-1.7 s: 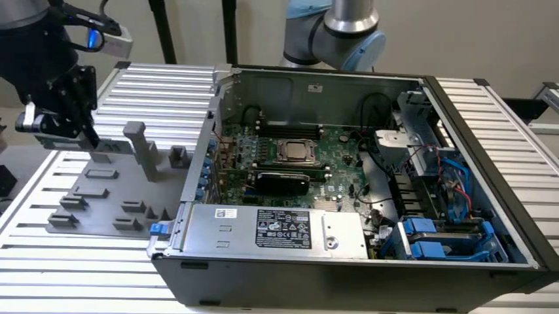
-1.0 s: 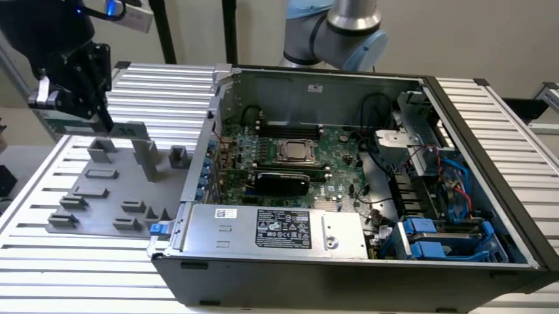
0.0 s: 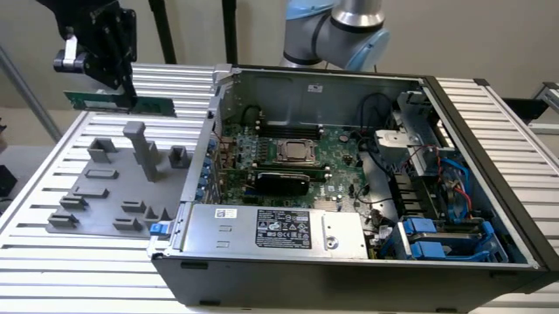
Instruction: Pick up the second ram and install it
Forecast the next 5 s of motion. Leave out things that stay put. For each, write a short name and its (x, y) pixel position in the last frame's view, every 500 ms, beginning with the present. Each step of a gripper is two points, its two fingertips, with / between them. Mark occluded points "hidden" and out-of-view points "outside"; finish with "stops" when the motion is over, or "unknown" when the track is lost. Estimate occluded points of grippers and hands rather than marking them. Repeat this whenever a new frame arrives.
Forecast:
green RAM stick: (121, 104) (137, 101) (155, 100) (174, 100) (193, 100) (212, 101) (231, 102) (248, 104) (263, 105) (279, 106) (289, 106)
black robot gripper: (128, 108)/(131, 103) (144, 105)/(148, 100) (162, 104)/(165, 99) (180, 105)/(183, 99) (199, 105)/(201, 99) (218, 105)/(219, 100) (237, 106)/(238, 101) (254, 107)/(255, 102) (270, 108)/(270, 103) (286, 109)/(286, 104) (296, 110)/(296, 104)

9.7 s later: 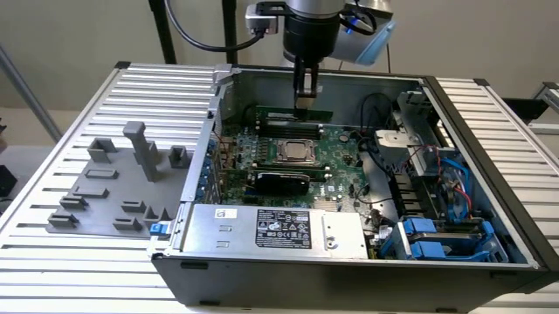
green RAM stick: (294, 114) (294, 120) (293, 125) (293, 130) (293, 135) (294, 139) (294, 142) (294, 146) (294, 149) (293, 154) (292, 157)
black robot gripper: (300, 118)/(300, 113) (300, 123)/(300, 118) (300, 128)/(300, 123) (300, 133)/(300, 128) (300, 138)/(300, 133) (300, 142)/(300, 137) (301, 146)/(301, 141) (301, 149)/(301, 144) (301, 153)/(301, 148) (300, 157)/(300, 151) (299, 160)/(299, 155)

